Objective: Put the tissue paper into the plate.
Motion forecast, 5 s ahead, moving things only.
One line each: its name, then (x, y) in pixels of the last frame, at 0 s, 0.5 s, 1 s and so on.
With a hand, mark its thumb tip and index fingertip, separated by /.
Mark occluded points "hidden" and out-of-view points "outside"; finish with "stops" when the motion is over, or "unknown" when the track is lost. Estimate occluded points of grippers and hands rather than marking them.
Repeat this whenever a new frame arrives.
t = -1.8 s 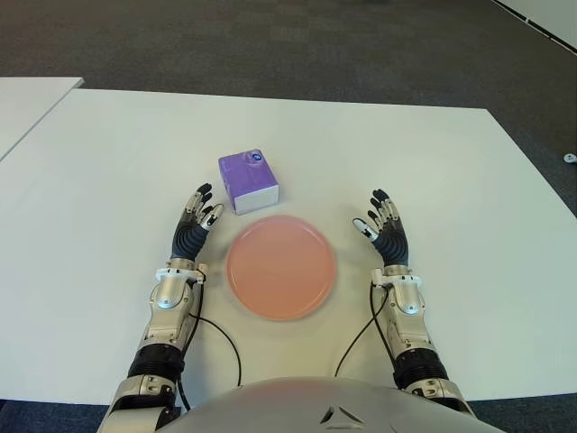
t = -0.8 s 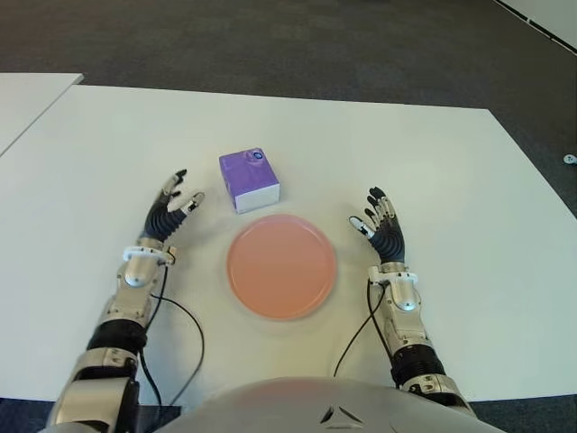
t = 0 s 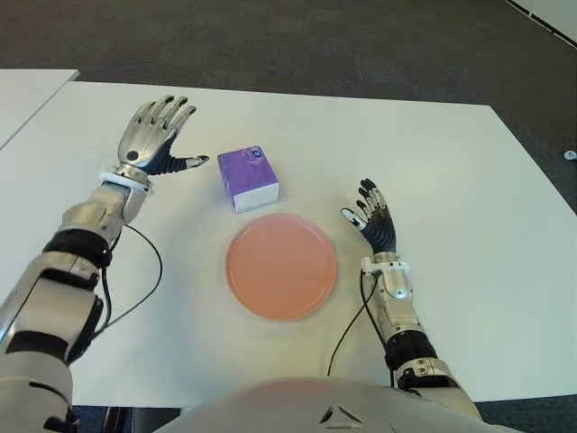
purple tissue pack: (249, 181) (249, 181) (249, 181) (249, 181) (249, 181) (249, 181) (249, 181) (249, 181) (250, 181) (241, 176) (234, 172)
left robot hand: (207, 159)/(195, 108) (211, 163)/(218, 112) (205, 182)/(225, 139) (205, 184)/(232, 146) (204, 189)/(235, 154) (214, 192)/(246, 158) (222, 194)/(254, 159) (230, 195)/(262, 160) (234, 206)/(266, 170) (225, 208)/(253, 171) (225, 207)/(248, 168)
right robot hand: (343, 210)/(362, 181) (341, 207)/(359, 180) (341, 204)/(357, 178) (340, 202)/(356, 176) stops

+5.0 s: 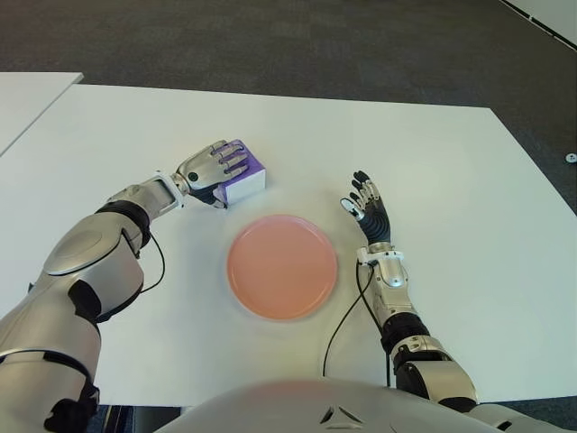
purple tissue pack: (234, 172) (227, 171) (220, 170) (214, 171) (211, 174) (214, 187) (220, 204) (222, 211) (218, 209) (209, 206) (202, 204)
left robot hand: (225, 207)/(248, 168) (224, 206)/(240, 167) (223, 204)/(232, 166) (222, 204)/(225, 164) (222, 204)/(221, 164) (220, 213)/(218, 172) (221, 231)/(224, 187) (223, 237)/(228, 193) (220, 235)/(224, 192) (212, 228)/(215, 185) (204, 213)/(207, 165)
right robot hand: (342, 199)/(355, 173) (342, 200)/(356, 174) (342, 201)/(356, 174) (341, 201)/(355, 174) (339, 203)/(354, 173) (337, 205)/(354, 174) (334, 209)/(352, 174) (334, 209)/(352, 174) stops

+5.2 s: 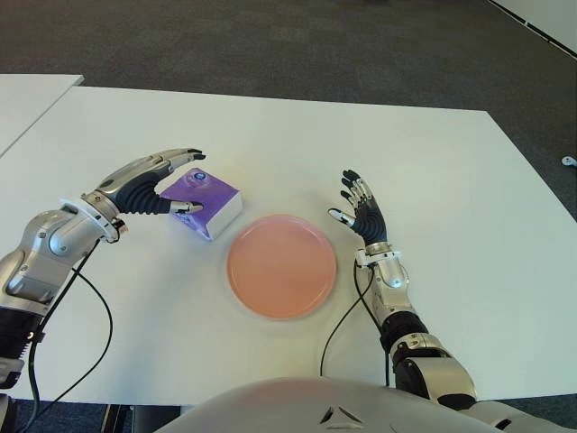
left robot hand: (203, 207)/(206, 157) (200, 190)/(209, 131) (188, 201)/(206, 139) (168, 204)/(195, 156) (156, 222)/(187, 178) (161, 221)/(189, 176) (172, 213)/(197, 162) (188, 200)/(211, 141) (201, 201)/(222, 140) (206, 213)/(228, 155) (200, 226)/(225, 177)

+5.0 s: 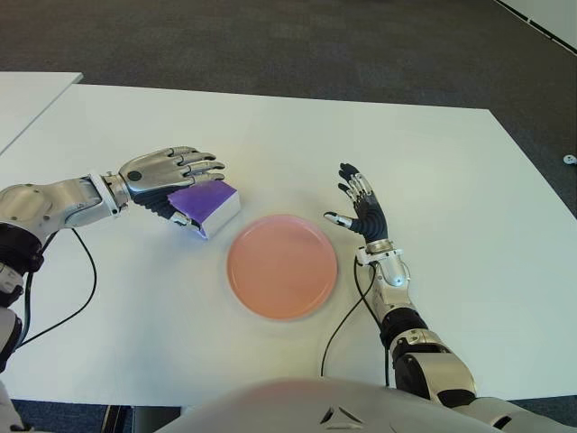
left robot hand: (200, 226)/(225, 177) (185, 226)/(212, 180) (176, 220)/(205, 174) (176, 217)/(206, 173) (183, 217)/(212, 173) (188, 219)/(217, 174) (192, 222)/(220, 179) (196, 227)/(222, 182) stops

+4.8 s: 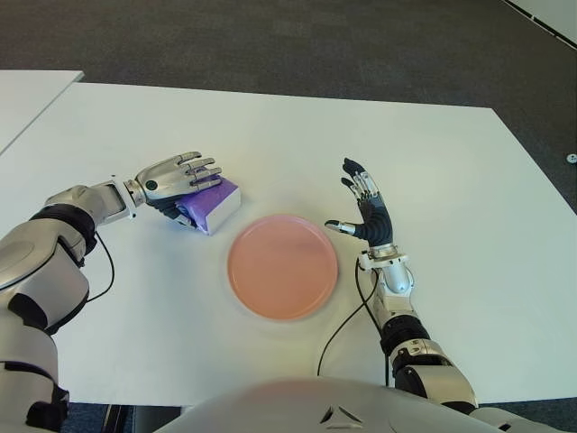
purple tissue pack: (203, 198) (203, 197) (203, 196) (204, 195) (210, 192) (213, 191) (213, 191) (212, 179) (237, 167) (271, 190) (278, 219)
left robot hand: (196, 226)/(221, 181) (196, 226)/(221, 181) (200, 224)/(219, 180) (212, 219)/(218, 178) (227, 213)/(224, 173) (232, 209)/(224, 170) (233, 206)/(221, 168) (234, 189)/(216, 153) (253, 184)/(234, 135) (277, 216)/(271, 152) (284, 248)/(289, 183)
right robot hand: (325, 224)/(345, 161) (325, 226)/(344, 165) (323, 230)/(341, 167) (321, 234)/(337, 169) (321, 231)/(338, 171) (321, 230)/(339, 172) (320, 230)/(338, 173) (321, 228)/(338, 173) (321, 228)/(339, 171) (323, 228)/(340, 171) (329, 219)/(349, 175)

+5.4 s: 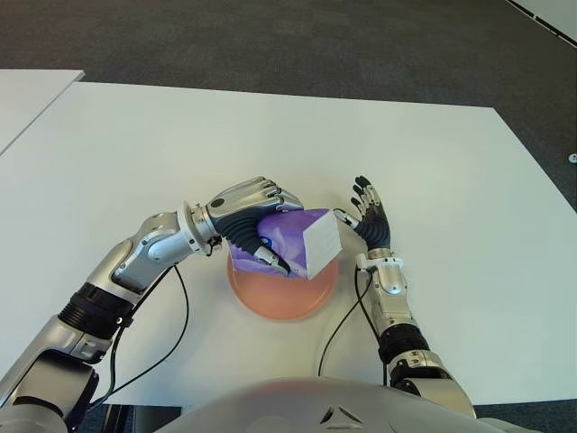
purple tissue pack: (283, 243) (279, 253) (282, 252) (283, 252) (281, 253) (274, 260) (259, 268) (250, 264) (259, 222) (262, 225) (266, 227)
left robot hand: (289, 272)/(303, 207) (288, 278)/(301, 221) (288, 275)/(303, 224) (288, 272)/(305, 227) (285, 274)/(303, 229) (278, 284)/(297, 236) (268, 294)/(287, 242) (258, 289)/(279, 235) (263, 249)/(279, 190) (267, 251)/(283, 193) (271, 251)/(291, 195)
right robot hand: (334, 211)/(357, 179) (339, 209)/(363, 182) (348, 205)/(370, 184) (355, 201)/(375, 185) (354, 199)/(373, 183) (351, 199)/(369, 181) (345, 200)/(366, 181) (343, 202)/(364, 181) (341, 205)/(365, 181) (338, 205)/(363, 183) (336, 208)/(360, 186)

